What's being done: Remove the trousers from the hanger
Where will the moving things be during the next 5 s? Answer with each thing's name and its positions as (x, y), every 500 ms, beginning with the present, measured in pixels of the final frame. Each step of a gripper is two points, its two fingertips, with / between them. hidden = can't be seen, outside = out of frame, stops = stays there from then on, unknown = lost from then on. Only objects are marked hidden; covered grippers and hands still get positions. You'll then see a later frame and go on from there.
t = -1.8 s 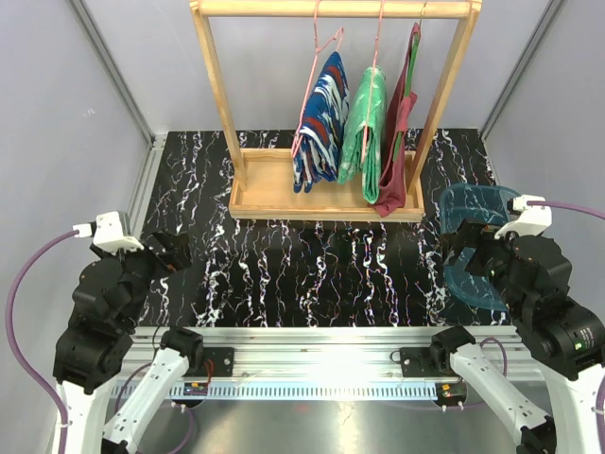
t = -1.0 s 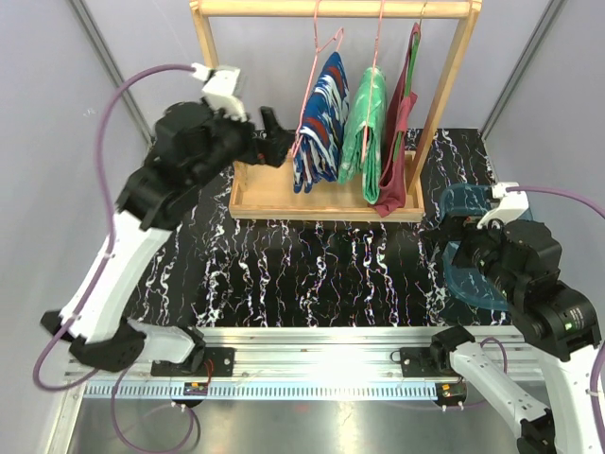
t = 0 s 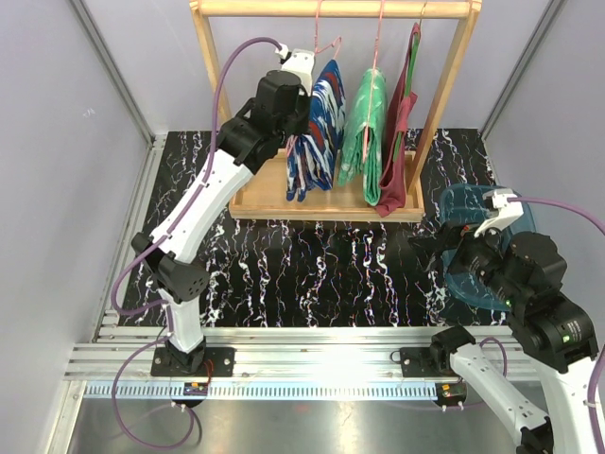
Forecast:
blue patterned trousers: (315, 134) (311, 113) (286, 168) (279, 184) (276, 190) (277, 190) (281, 182) (286, 174) (342, 148) (474, 147) (505, 171)
pink wire hanger: (314, 85) (301, 68) (265, 115) (256, 133) (256, 139) (257, 141) (251, 153) (245, 165) (239, 167) (224, 188) (229, 199)
robot's left gripper: (301, 111)/(301, 111) (296, 99)/(296, 99) (269, 154)/(269, 154) (265, 171)/(265, 171) (272, 173)/(272, 173) (275, 173)/(275, 173) (270, 181)/(270, 181) (247, 205)/(247, 205) (244, 217)/(244, 217) (229, 226)/(229, 226) (233, 228)/(233, 228)
robot's right gripper: (410, 238)/(444, 233) (413, 225)/(447, 215) (361, 186)/(390, 168) (279, 235)/(308, 204) (274, 209)/(308, 184) (265, 201)/(297, 178) (279, 186)/(279, 185) (294, 142)/(295, 141) (353, 61)/(355, 60) (548, 33)/(551, 33) (555, 133)/(557, 133)

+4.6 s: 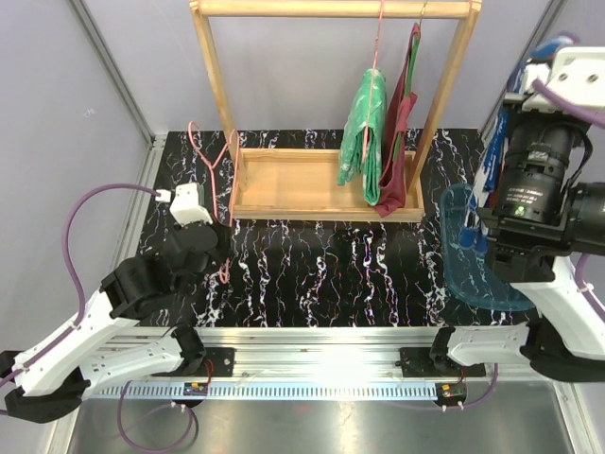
blue patterned trousers: (510, 147) (502, 180) (494, 213) (481, 235) (501, 231) (544, 234) (523, 245) (496, 243) (486, 244) stops
pink wire hanger: (219, 194) (233, 200) (247, 207) (251, 207) (251, 207) (252, 211) (249, 216) (246, 219) (241, 217) (238, 215) (238, 206)
robot's left gripper: (228, 228)/(228, 228) (237, 228)/(237, 228) (250, 240)/(250, 240) (246, 242)/(246, 242) (248, 243)/(248, 243) (248, 247)/(248, 247) (242, 256)/(242, 256) (240, 258)/(240, 258) (231, 255)/(231, 255) (232, 254)/(232, 254) (233, 246)/(233, 246)
robot's right gripper: (560, 61)/(563, 61) (559, 150)/(560, 150) (535, 207)/(536, 207) (492, 205)/(493, 205) (539, 197)/(540, 197) (580, 195)/(581, 195) (521, 222)/(524, 220) (463, 209)/(498, 203) (471, 199)/(500, 217) (454, 229)/(479, 247) (466, 210)/(495, 228)

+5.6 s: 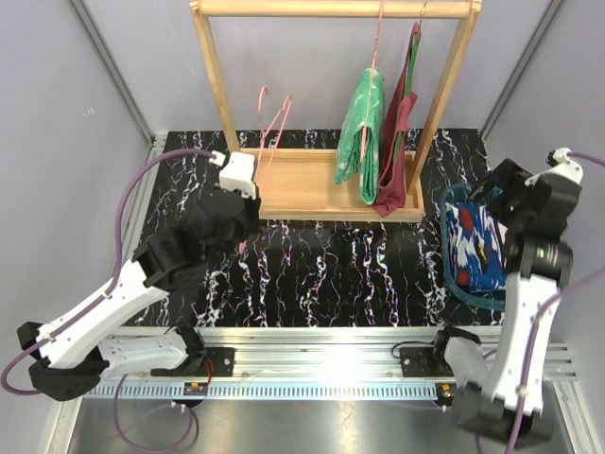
green tie-dye trousers: (362, 137) (364, 137) (363, 137) (363, 137) (363, 137) (363, 134) (369, 122) (357, 124) (332, 124) (325, 135) (312, 145)
pink wire hanger: (265, 159) (237, 79) (245, 72) (247, 77) stops
pink wire hanger: (372, 81) (372, 81) (372, 81) (372, 81) (372, 81) (371, 80) (366, 75) (352, 77) (326, 80) (308, 92) (289, 107)
robot's left gripper: (258, 198)/(258, 198) (239, 119)/(239, 119) (248, 113)/(248, 113) (226, 128)/(263, 125) (296, 98)/(339, 105) (350, 123)/(368, 127) (354, 117)/(354, 117) (343, 113)/(343, 113) (324, 102)/(324, 102) (312, 119)/(312, 119) (294, 148)/(294, 148)
robot's right gripper: (476, 184)/(508, 205) (439, 200)/(469, 209) (431, 208)/(460, 212) (434, 209)/(465, 214) (433, 214)/(461, 220) (425, 227)/(451, 232) (418, 234)/(445, 236) (419, 227)/(451, 222) (390, 186)/(424, 173) (336, 182)/(370, 161) (311, 173)/(345, 158)

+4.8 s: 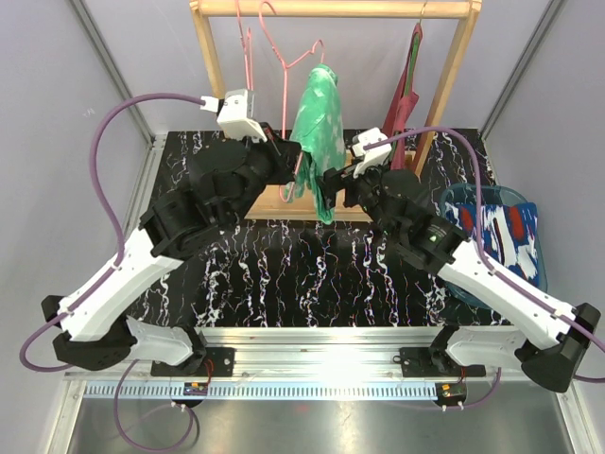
green tie-dye trousers: (317, 143) (311, 147) (318, 145) (321, 141) (323, 150) (341, 126) (433, 110) (516, 171) (541, 233) (526, 258) (498, 245)
pink wire hanger: (294, 103) (286, 111) (289, 112) (295, 108) (294, 125) (294, 176) (280, 190) (278, 195) (280, 203) (284, 211) (282, 210)
robot's left gripper: (297, 143)/(297, 143) (294, 151)/(294, 151) (296, 151)/(296, 151) (302, 151)/(302, 151) (294, 168)/(294, 168) (293, 210)/(293, 210) (279, 231)/(279, 231) (271, 235)/(271, 235) (271, 242)/(271, 242) (275, 253)/(275, 253) (271, 252)/(271, 252)
robot's right gripper: (318, 177)/(352, 160) (303, 169)/(336, 156) (309, 155)/(339, 141) (311, 136)/(324, 128) (321, 126)/(324, 124) (348, 77)/(353, 74) (461, 32)/(468, 30) (548, 116)/(554, 116) (553, 201)/(556, 201) (548, 224)/(551, 223) (484, 205)/(485, 202)

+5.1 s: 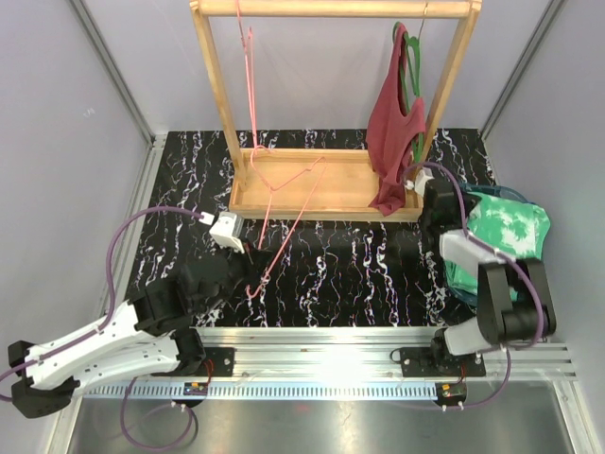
pink wire hanger: (282, 210) (286, 216) (280, 198) (270, 178) (294, 139) (282, 91) (284, 77) (281, 72) (287, 78) stops
robot's left gripper: (270, 252)/(270, 252) (276, 255)/(276, 255) (271, 240)/(271, 240) (260, 221)/(260, 221) (286, 181)/(286, 181) (274, 131)/(274, 131) (273, 111)/(275, 111) (251, 123)/(290, 123) (169, 201)/(209, 191) (154, 244)/(194, 239) (154, 243)/(194, 236)
robot's right gripper: (478, 200)/(480, 198) (457, 202)/(486, 192) (470, 199)/(499, 219) (463, 225)/(484, 249) (495, 186)/(521, 214) (456, 192)/(486, 208) (430, 199)/(460, 206) (422, 211)/(455, 212) (439, 222)/(479, 223) (449, 244)/(491, 243) (443, 237)/(483, 239)

